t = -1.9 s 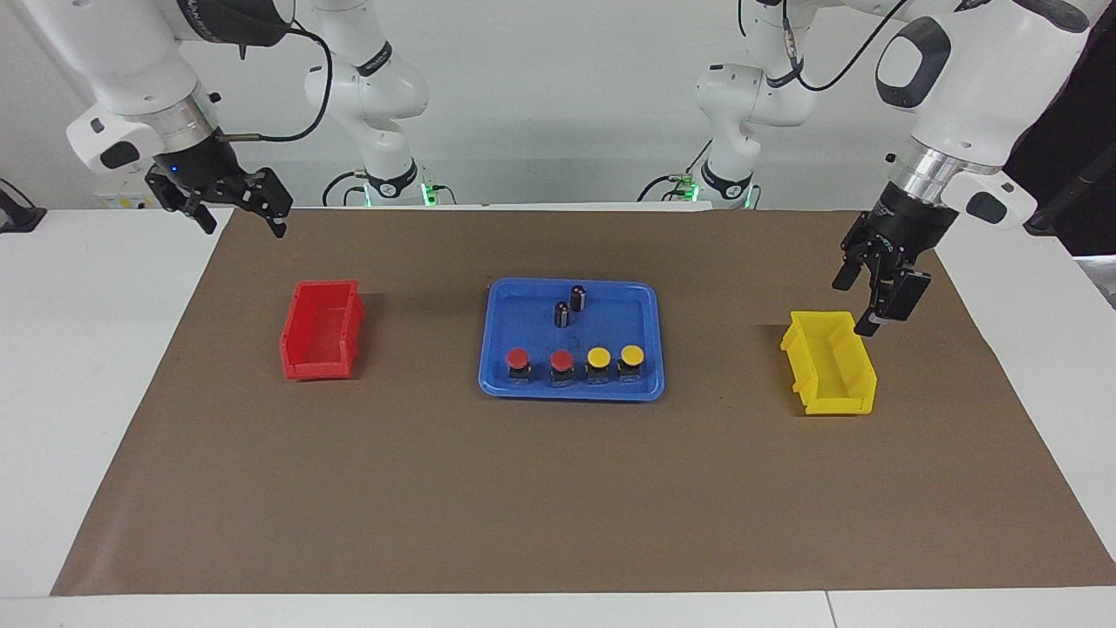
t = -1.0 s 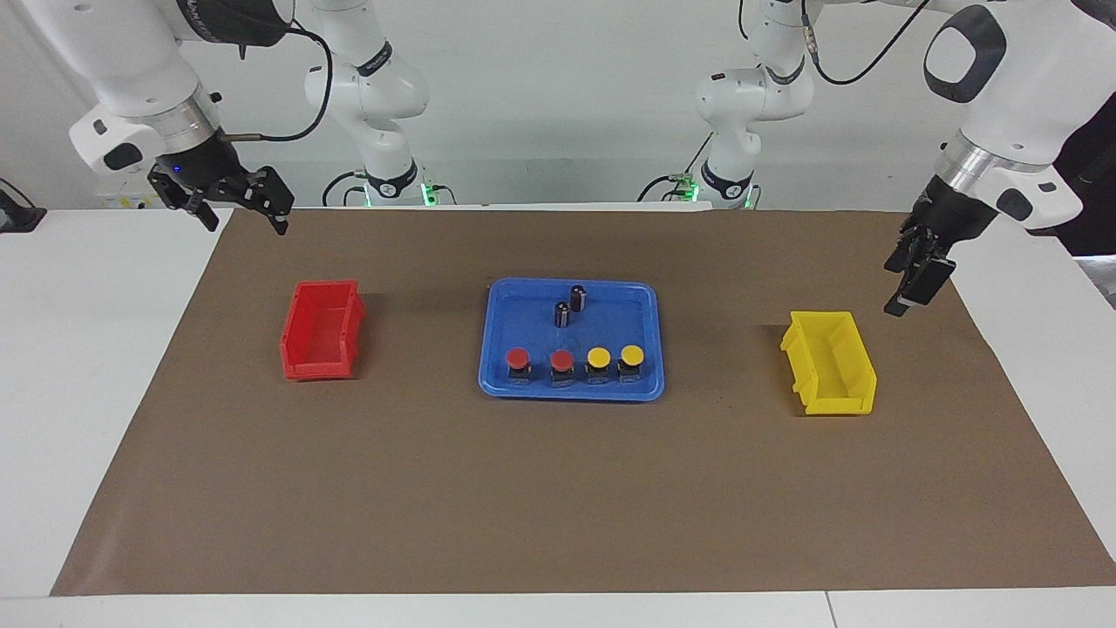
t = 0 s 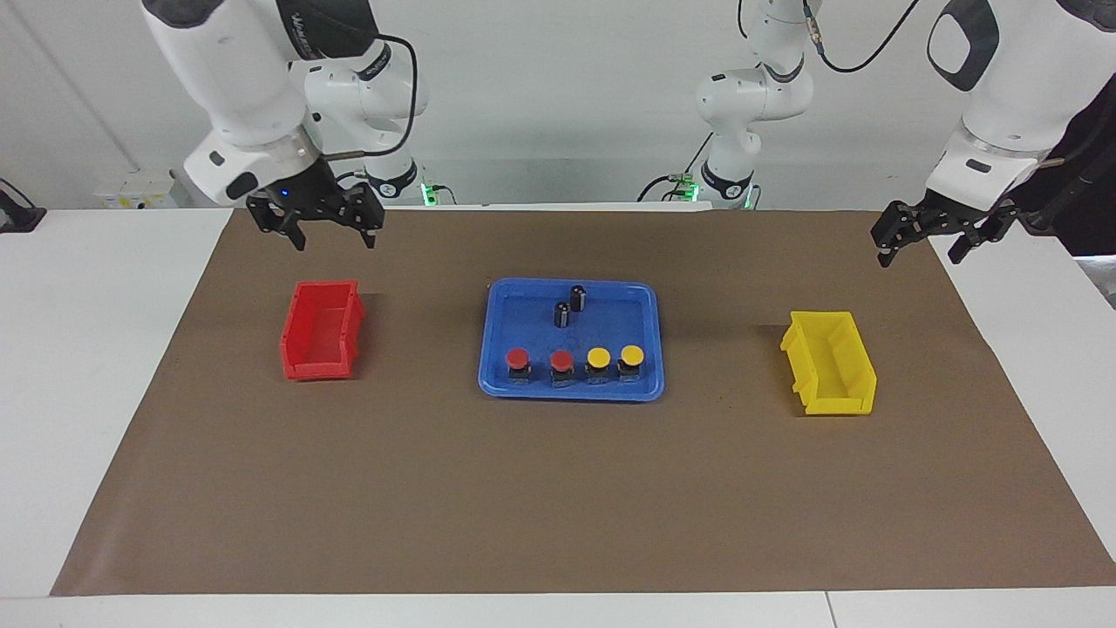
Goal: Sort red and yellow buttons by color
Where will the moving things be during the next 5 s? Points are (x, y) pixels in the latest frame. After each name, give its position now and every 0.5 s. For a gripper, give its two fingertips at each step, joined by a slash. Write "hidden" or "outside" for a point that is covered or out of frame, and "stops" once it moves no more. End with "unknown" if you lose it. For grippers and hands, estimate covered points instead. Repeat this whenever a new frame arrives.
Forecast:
red push button: (518, 365) (518, 365) (518, 365) (518, 365) (518, 365) (518, 365) (518, 365) (510, 366) (411, 326) (362, 313) (331, 310)
yellow push button: (631, 361) (631, 361) (631, 361) (631, 361) (631, 361) (631, 361) (631, 361) (631, 361) (634, 363) (717, 355) (818, 345)
robot's left gripper: (888, 261)/(954, 258) (874, 255)/(939, 254) (864, 241)/(930, 241) (815, 266)/(875, 269) (704, 324)/(752, 322) (644, 347)/(686, 343) (613, 347)/(650, 343) (615, 355)/(650, 352) (622, 363)/(642, 361) (657, 341)/(679, 337) (810, 337)/(832, 333)
robot's right gripper: (302, 244)/(367, 243) (443, 300)/(502, 303) (483, 337)/(534, 339) (487, 345)/(536, 346) (491, 357)/(532, 357) (495, 363)/(533, 362) (502, 364)/(530, 364) (504, 364)/(525, 364) (394, 319)/(419, 319) (282, 293)/(305, 291) (299, 304)/(321, 302)

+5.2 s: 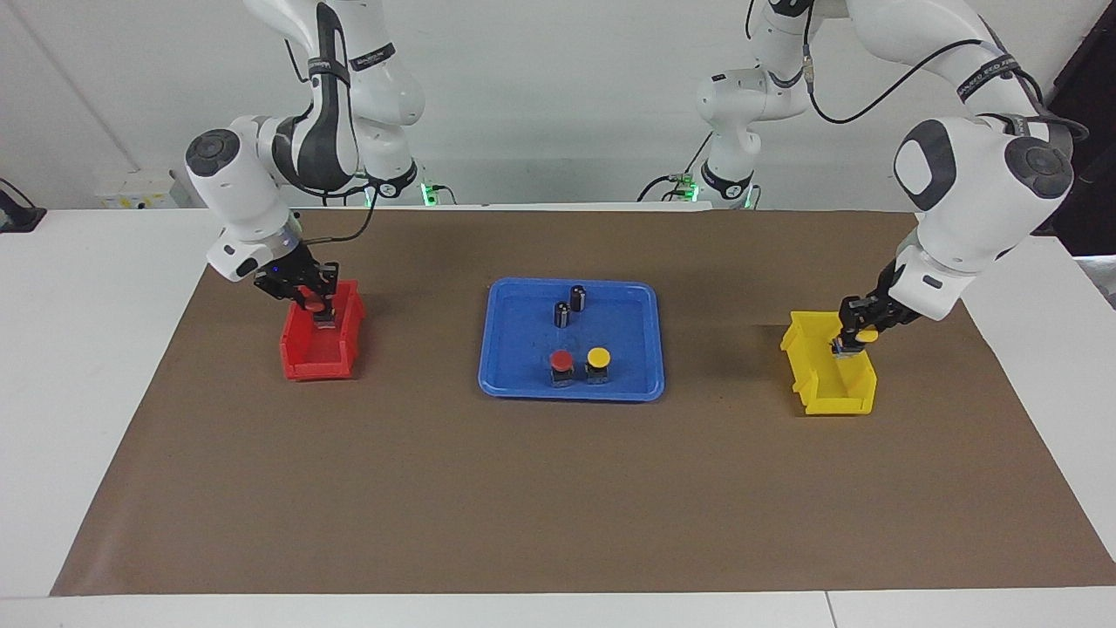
red push button: (561, 366) (561, 366) (561, 366) (561, 366) (561, 366) (561, 366) (561, 366) (556, 366) (510, 361) (336, 336) (304, 336)
yellow push button: (856, 342) (850, 343) (832, 345) stops
robot's left gripper: (847, 337)/(869, 334) (844, 341)/(865, 338) (824, 342)/(843, 340) (821, 345)/(840, 344) (818, 345)/(840, 343) (819, 347)/(852, 344) (858, 320)/(904, 316) (875, 259)/(935, 259) (830, 294)/(889, 292) (649, 343)/(701, 337) (571, 350)/(620, 346)
robot's right gripper: (306, 307)/(327, 305) (310, 311)/(331, 309) (301, 312)/(328, 309) (349, 313)/(394, 305) (510, 327)/(555, 324) (539, 354)/(581, 353) (542, 363)/(579, 362) (546, 367)/(574, 366) (498, 359)/(522, 359) (301, 335)/(325, 332) (297, 337)/(320, 333)

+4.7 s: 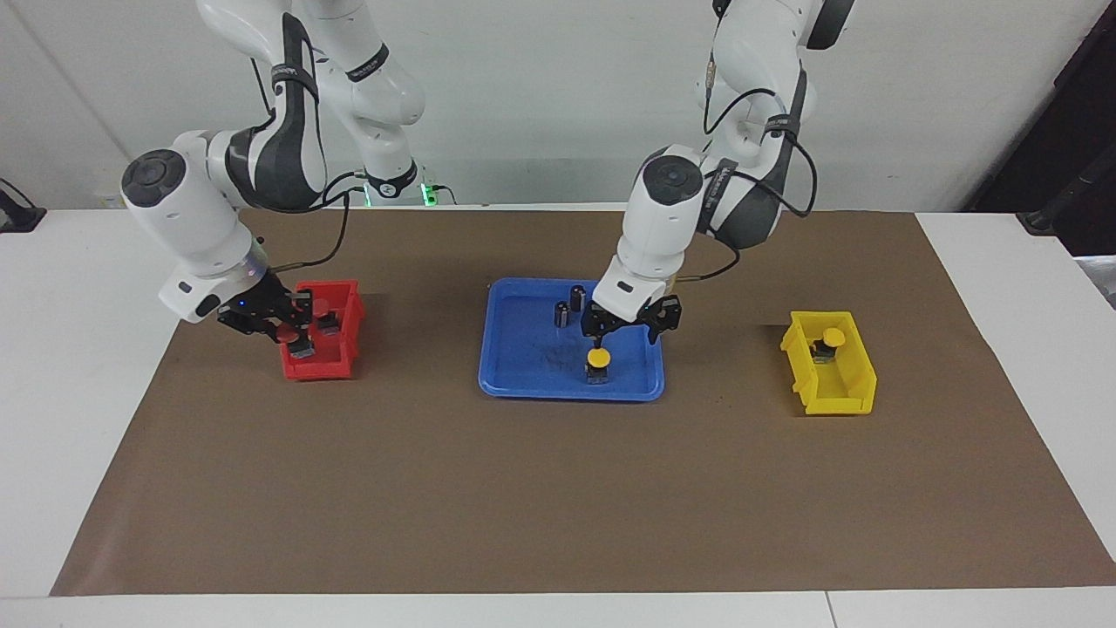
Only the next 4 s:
red push button: (295, 340) (310, 333) (320, 335) stops
yellow push button: (598, 365) (598, 365) (598, 365) (648, 352) (789, 348) (872, 362) (857, 374) (846, 378) (840, 381)
robot's left gripper: (600, 346)/(651, 342) (573, 354)/(621, 349) (578, 365)/(617, 360) (602, 361)/(623, 356) (802, 335)/(827, 330) (869, 364)/(892, 362) (849, 371)/(871, 369) (835, 378)/(856, 376) (829, 379)/(857, 377)
robot's right gripper: (279, 339)/(302, 335) (300, 332)/(322, 328) (308, 338)/(330, 334) (304, 338)/(336, 333) (265, 315)/(318, 308) (208, 241)/(274, 240) (206, 234)/(271, 236) (190, 230)/(254, 234) (198, 228)/(261, 232)

